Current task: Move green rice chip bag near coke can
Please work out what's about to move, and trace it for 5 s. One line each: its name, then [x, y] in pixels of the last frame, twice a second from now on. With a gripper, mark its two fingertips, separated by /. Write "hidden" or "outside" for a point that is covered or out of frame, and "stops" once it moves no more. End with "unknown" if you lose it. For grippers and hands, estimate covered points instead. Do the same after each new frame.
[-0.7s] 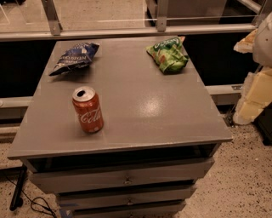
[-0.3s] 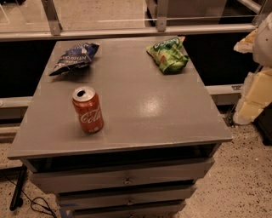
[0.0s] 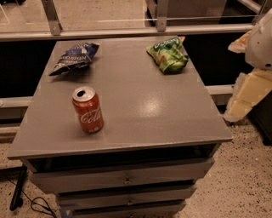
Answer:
green rice chip bag: [168, 54] [168, 54] [168, 54] [168, 54] [168, 54] [168, 53] [167, 50] [167, 52] [165, 59] [161, 70] [151, 91]
robot gripper: [229, 118]/[230, 48] [206, 105]/[214, 45] [190, 91]/[204, 40] [182, 77]/[201, 38] [176, 68]/[195, 40] [172, 64]/[188, 44] [174, 62]/[180, 50] [179, 57]/[180, 53] [179, 61]/[180, 57] [178, 72]/[179, 68] [169, 94]/[170, 89]

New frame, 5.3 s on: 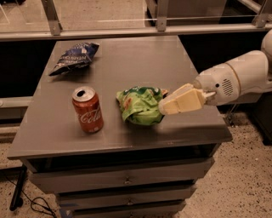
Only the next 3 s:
green rice chip bag: [142, 105] [131, 117] [126, 124] stops
robot gripper: [162, 110]/[161, 104] [149, 125]/[148, 118] [142, 136]/[140, 129] [142, 138]/[140, 132] [145, 146]/[142, 129] [166, 138]/[164, 107] [189, 113]/[192, 75]

